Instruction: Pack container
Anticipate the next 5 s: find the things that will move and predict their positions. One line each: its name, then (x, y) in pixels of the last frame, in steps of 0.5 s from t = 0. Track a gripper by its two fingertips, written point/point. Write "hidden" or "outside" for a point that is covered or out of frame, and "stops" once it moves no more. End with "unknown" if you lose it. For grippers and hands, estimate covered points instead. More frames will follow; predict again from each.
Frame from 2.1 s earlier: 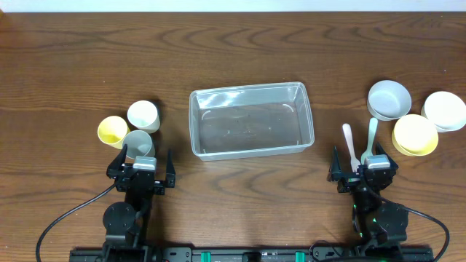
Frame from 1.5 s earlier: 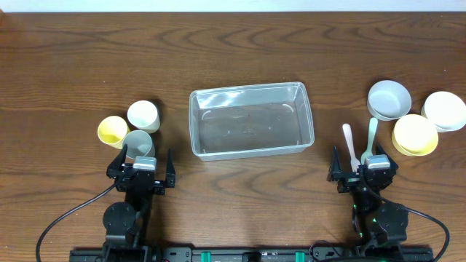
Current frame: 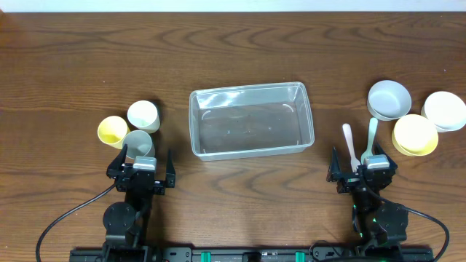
gray cup: (139, 146) (139, 146) hidden (139, 146) (139, 146) (142, 150) (143, 151) hidden hidden (204, 108) (204, 108)
robot's left gripper: (128, 146)/(168, 150) (129, 155)/(167, 154) (121, 143)/(163, 140) (134, 143)/(171, 140) (150, 149)/(169, 148) (156, 153)/(160, 152) (158, 155)/(159, 155) (211, 102)/(212, 102) (218, 117)/(219, 117) (203, 112)/(222, 117) (159, 88)/(185, 90)
robot's right gripper: (333, 147)/(374, 144) (332, 147)/(371, 144) (339, 118)/(380, 119) (327, 122)/(364, 124) (326, 125)/(361, 126) stops

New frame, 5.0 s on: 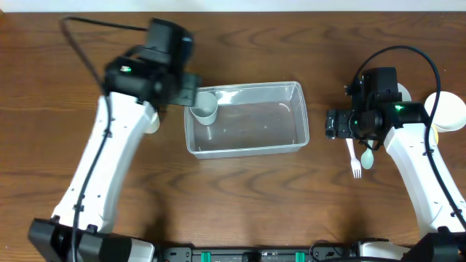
clear plastic container: (247, 119) (247, 119) (247, 119) (247, 119) (244, 119) (235, 127) stops
white cup: (144, 116) (144, 116) (143, 126) hidden hidden (197, 136) stops
yellow cup: hidden (115, 132) hidden hidden (115, 132) (115, 132) (115, 132) hidden hidden (116, 141) (116, 142)
robot's left gripper: (159, 88)/(185, 90) (146, 119)/(168, 118) (156, 126)/(157, 126) (177, 106)/(178, 106) (205, 130)/(206, 130) (208, 143)/(210, 143) (198, 126)/(209, 130) (122, 102)/(137, 101) (120, 139)/(137, 134) (130, 144)/(134, 143) (131, 143)/(132, 143)

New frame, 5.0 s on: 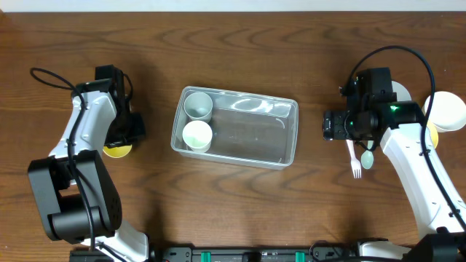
clear plastic container: (235, 127) (235, 127) (235, 127) (235, 127) (235, 127) (235, 127) (233, 127) (233, 127) (233, 127) (233, 127) (244, 122)
white cup: (197, 136) (197, 136) (197, 136) (197, 136) (197, 136) (197, 136) (196, 136) (196, 136) (196, 136) (196, 136) (207, 134)
yellow cup: (116, 142) (113, 140) (111, 138) hidden (224, 112) (226, 112) (225, 111) (225, 111) (225, 111) (225, 111) (233, 107)
robot's left gripper: (131, 143)/(132, 143) (128, 138)/(129, 138) (134, 135)/(135, 134) (211, 111)/(212, 111) (234, 121)/(234, 121) (234, 123)/(234, 123) (227, 116)/(235, 120) (189, 74)/(200, 78) (124, 79)/(136, 77) stops
robot's right gripper: (323, 126)/(354, 127) (323, 126)/(354, 127) (323, 126)/(354, 127) (323, 126)/(354, 127) (323, 126)/(354, 127) (323, 126)/(354, 127) (323, 126)/(354, 127) (332, 115)/(332, 115) (286, 115)/(286, 115) (280, 104)/(282, 103) (290, 99)/(294, 98)

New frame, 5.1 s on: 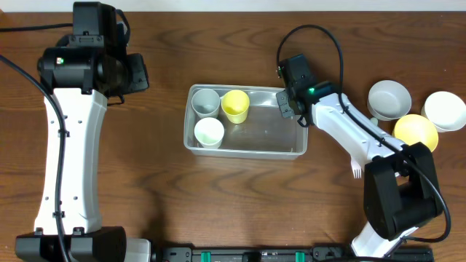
gray bowl: (389, 100) (389, 100) (389, 100) (389, 100) (384, 98) (346, 84) (308, 90) (284, 114) (269, 128) stops
yellow bowl: (415, 135) (415, 135) (415, 135) (415, 135) (428, 156) (437, 170) stops
robot's right gripper: (293, 98)/(297, 97) (280, 98)/(289, 94) (363, 66)/(389, 67) (366, 103)/(386, 105) (368, 107)/(368, 107) (323, 69)/(323, 69) (271, 107)/(271, 107) (259, 117)/(274, 109) (273, 109)/(283, 104) (271, 126)/(271, 126) (278, 124)/(278, 124)

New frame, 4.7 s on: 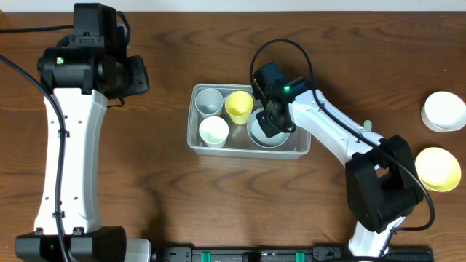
gray bowl: (269, 128) (269, 128) (280, 122) stops
yellow bowl: (437, 170) (437, 170) (437, 170) (437, 170) (437, 170) (435, 169) (418, 158) (384, 131) (350, 104) (300, 94) (281, 111)
robot's right gripper: (274, 124)/(274, 124) (282, 121)/(282, 121) (293, 114)/(293, 114) (287, 107)/(297, 104) (389, 102)/(422, 123) (408, 142)/(430, 167) (400, 154)/(414, 169) (405, 160)/(405, 160) (374, 106)/(374, 106) (267, 100)/(267, 100) (258, 115)/(267, 109)

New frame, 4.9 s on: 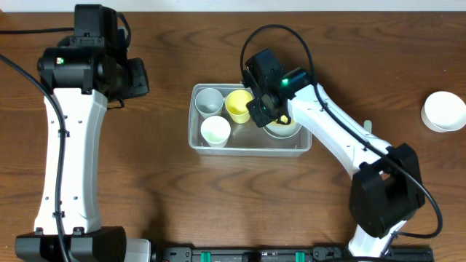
white bowl: (444, 111) (444, 111) (444, 111) (444, 111) (443, 113) (441, 115) (438, 118) (436, 119) hidden hidden (282, 116)
robot's right gripper: (260, 113)/(264, 111) (265, 108)/(274, 105) (361, 65)/(390, 71) (412, 94)/(439, 105) (408, 105)/(428, 113) (404, 105)/(423, 113) (410, 108)/(423, 113) (418, 115)/(418, 115) (406, 106)/(406, 106) (291, 81)/(291, 81) (265, 113)/(265, 113)

